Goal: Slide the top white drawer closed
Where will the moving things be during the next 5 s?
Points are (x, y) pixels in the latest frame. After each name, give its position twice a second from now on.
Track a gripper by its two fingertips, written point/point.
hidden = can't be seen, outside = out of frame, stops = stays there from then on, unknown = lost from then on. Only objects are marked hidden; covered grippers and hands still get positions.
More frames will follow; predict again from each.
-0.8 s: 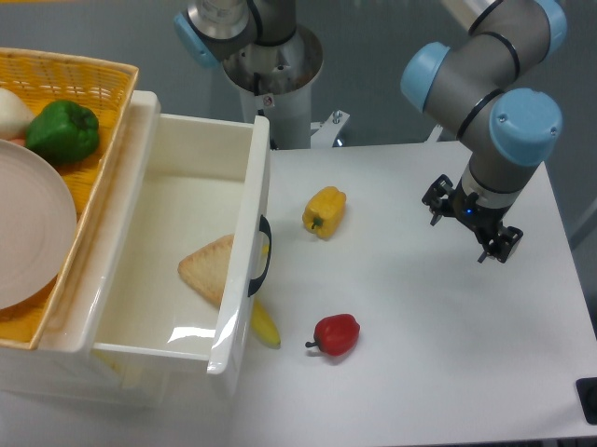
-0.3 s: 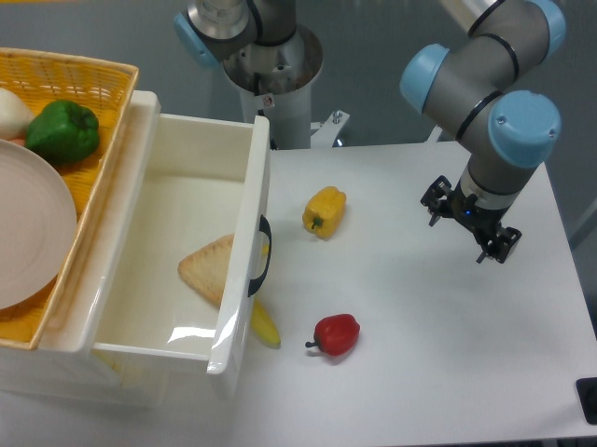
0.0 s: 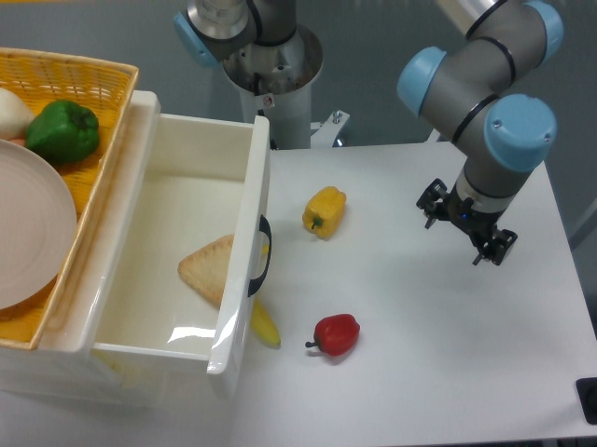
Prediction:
white drawer with black handle: (185, 248) (185, 248) (185, 248) (185, 248) (185, 248) (185, 248) (183, 247) (181, 246) (174, 245) (166, 243) (154, 241)
triangular bread slice: (212, 269) (212, 269) (212, 269) (212, 269) (212, 269) (212, 269) (210, 268) (208, 267) (201, 265) (194, 264) (181, 263)
gripper: (477, 258)/(432, 225) (449, 274)/(400, 248) (389, 283)/(368, 277) (349, 276)/(349, 276) (313, 272)/(313, 272) (280, 266)/(280, 266) (270, 255)/(270, 255) (269, 251)/(269, 251) (265, 247)/(265, 247) (254, 245)/(254, 245) (240, 245)/(240, 245)

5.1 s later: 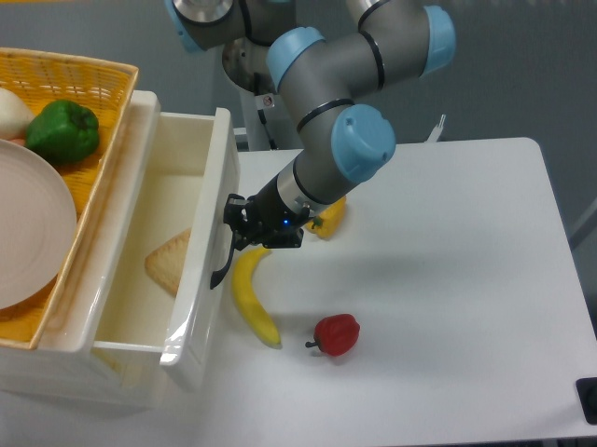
white drawer with black handle: (151, 241) (137, 239) (124, 238) (113, 237) (102, 236) (98, 236) stops
triangular bread slice: (178, 263) (164, 261) (151, 260) hidden hidden hidden hidden hidden hidden hidden hidden
gripper: (238, 244)/(238, 244) (224, 239)/(224, 239) (210, 236)/(210, 236) (200, 230)/(200, 230) (186, 228)/(186, 228) (180, 228)/(180, 228) (193, 230)/(192, 229) (308, 228)/(306, 227) (450, 207)/(435, 202) (513, 210)/(492, 204) (548, 227)/(522, 221)

